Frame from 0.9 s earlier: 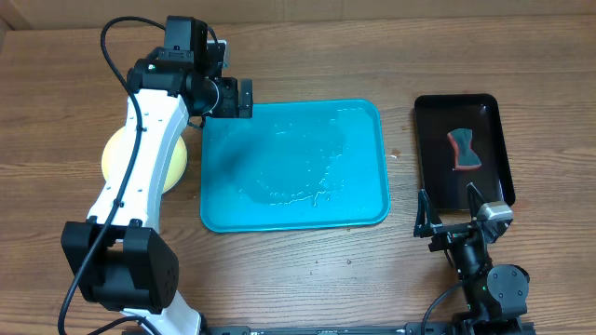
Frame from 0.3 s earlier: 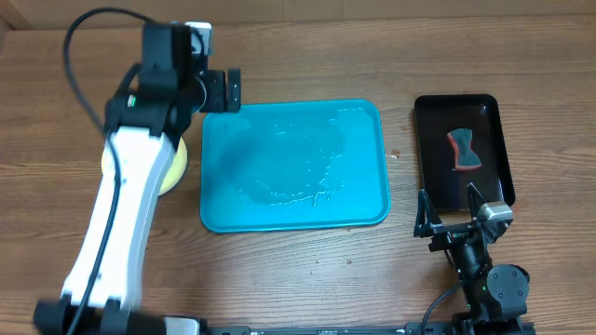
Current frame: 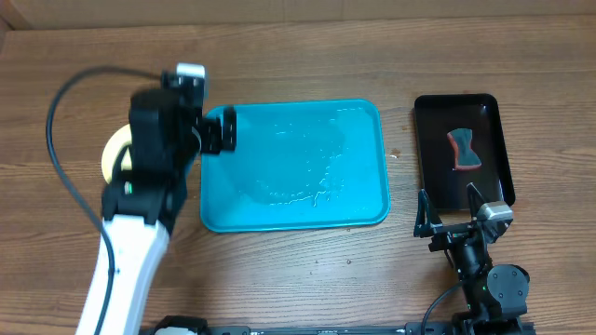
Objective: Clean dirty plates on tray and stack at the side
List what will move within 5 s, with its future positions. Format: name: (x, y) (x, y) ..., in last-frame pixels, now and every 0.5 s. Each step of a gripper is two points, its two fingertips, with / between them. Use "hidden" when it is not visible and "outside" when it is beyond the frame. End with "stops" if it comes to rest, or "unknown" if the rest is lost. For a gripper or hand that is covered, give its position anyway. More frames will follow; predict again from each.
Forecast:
robot's left gripper: (177, 106)/(230, 111) (172, 170)/(223, 174) (164, 188)/(217, 193) (162, 196)/(214, 198) stops

